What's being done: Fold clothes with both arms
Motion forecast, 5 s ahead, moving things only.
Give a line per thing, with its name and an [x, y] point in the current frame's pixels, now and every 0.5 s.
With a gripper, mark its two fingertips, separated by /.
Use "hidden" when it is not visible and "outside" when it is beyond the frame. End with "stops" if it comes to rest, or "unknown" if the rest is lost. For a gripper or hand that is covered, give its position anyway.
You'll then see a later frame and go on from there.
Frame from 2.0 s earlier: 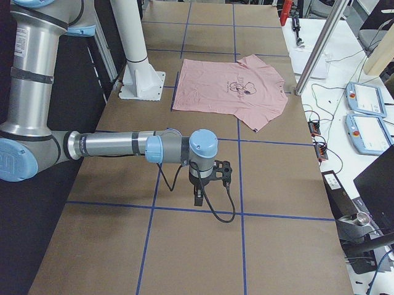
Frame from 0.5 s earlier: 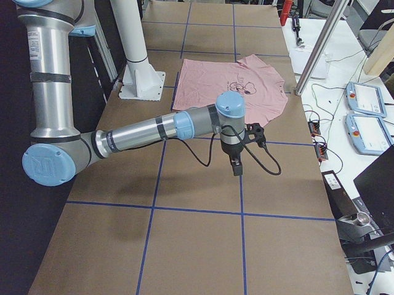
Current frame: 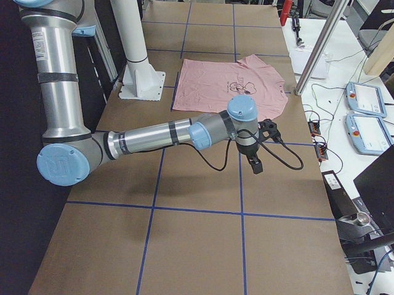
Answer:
robot's right gripper: [244, 154]/[254, 173] [258, 132]/[266, 148] [261, 112]/[264, 124] [262, 116]/[262, 126] [262, 119]/[261, 128] [259, 122]/[259, 130] [258, 125]/[257, 132] [258, 126]/[257, 133] [258, 127]/[258, 133] [259, 126]/[259, 126] [259, 107]/[259, 107]

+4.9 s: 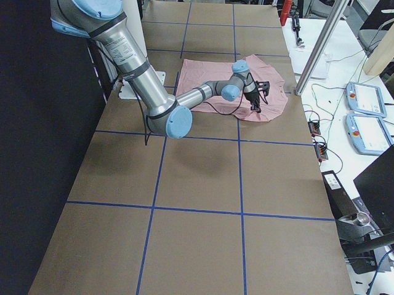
robot's left gripper: outside outside outside outside/[243, 0] [246, 11]/[241, 16] [249, 28]/[247, 31] [255, 42]/[254, 46] [254, 51]/[254, 55] [254, 54]/[253, 57] stops
robot's right gripper: [259, 111]/[259, 111] [256, 92]/[255, 93] [254, 90]/[254, 91] [257, 85]/[257, 93] [265, 93]/[268, 105] [267, 121]/[275, 137] [265, 128]/[273, 144] [265, 129]/[272, 146] stops

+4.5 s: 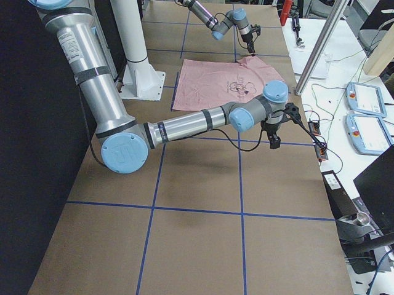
robot's left gripper: [253, 55]/[252, 58] [253, 55]/[252, 58] [252, 58]/[252, 58] [253, 57]/[253, 57] [252, 64]/[252, 65] [253, 72]/[253, 72] [251, 67]/[251, 72] [239, 56]/[237, 62] [218, 48]/[216, 52] [201, 48]/[199, 53] [193, 56]/[192, 60]
robot's right gripper: [264, 131]/[272, 147] [264, 131]/[272, 147] [264, 131]/[272, 147] [264, 131]/[272, 147] [264, 131]/[272, 147] [265, 130]/[272, 147] [264, 123]/[271, 140] [239, 105]/[242, 121] [205, 94]/[203, 108] [186, 95]/[181, 107] [183, 95]/[179, 107]

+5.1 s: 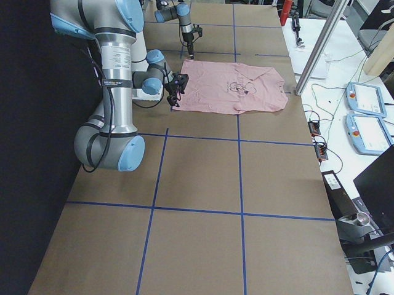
robot's left gripper: [193, 57]/[192, 60] [191, 58]/[191, 62] [189, 60]/[189, 63] [187, 61]/[187, 63] [185, 62]/[185, 63] stops
robot's right gripper: [183, 95]/[179, 107] [183, 94]/[179, 106] [183, 94]/[179, 106] [183, 94]/[179, 106] [183, 94]/[179, 106] [183, 98]/[178, 109] [179, 102]/[174, 110] [176, 104]/[172, 112] [176, 106]/[173, 112] stops

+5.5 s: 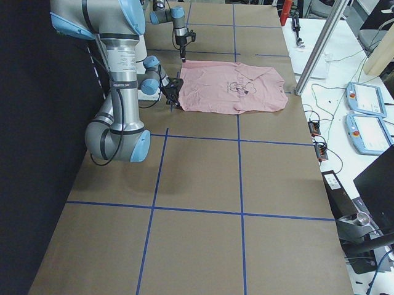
pink T-shirt: [231, 88] [218, 81] [215, 81] [219, 83] [222, 86] stops
robot's left gripper: [184, 64]/[184, 64] [176, 47]/[176, 47] [175, 25]/[175, 25] [203, 34]/[203, 34] [220, 40]/[220, 40] [231, 53]/[231, 53] [234, 58]/[234, 59] [233, 52]/[231, 57] [216, 45]/[213, 50] [203, 56]/[203, 58] [198, 62]/[198, 65]
robot's right gripper: [179, 106]/[179, 106] [176, 89]/[176, 89] [172, 72]/[172, 72] [204, 73]/[204, 73] [234, 86]/[234, 86] [247, 97]/[247, 97] [248, 105]/[248, 105] [250, 101]/[250, 108] [248, 103]/[250, 115] stops

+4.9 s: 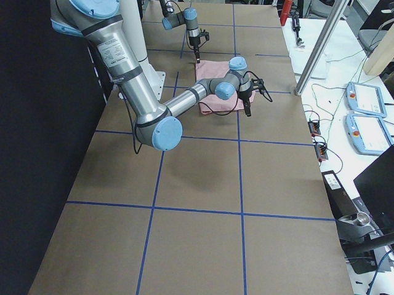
pink T-shirt: [225, 87] [225, 86] [225, 86] [232, 79] [238, 74] [243, 73] [247, 72] stops
robot's left gripper: [198, 61]/[198, 64] [197, 65]/[197, 66] [198, 64]/[198, 64] [217, 55]/[217, 55] [247, 53]/[247, 53] [260, 49]/[260, 50] [259, 43]/[257, 50] stops
robot's right gripper: [248, 105]/[249, 116] [248, 105]/[249, 116] [248, 105]/[249, 117] [247, 105]/[248, 117] [247, 106]/[248, 117] [247, 105]/[248, 116] [248, 90]/[247, 100] [248, 82]/[246, 89] [245, 86]/[243, 92] [242, 88]/[241, 93] [241, 88]/[240, 91]

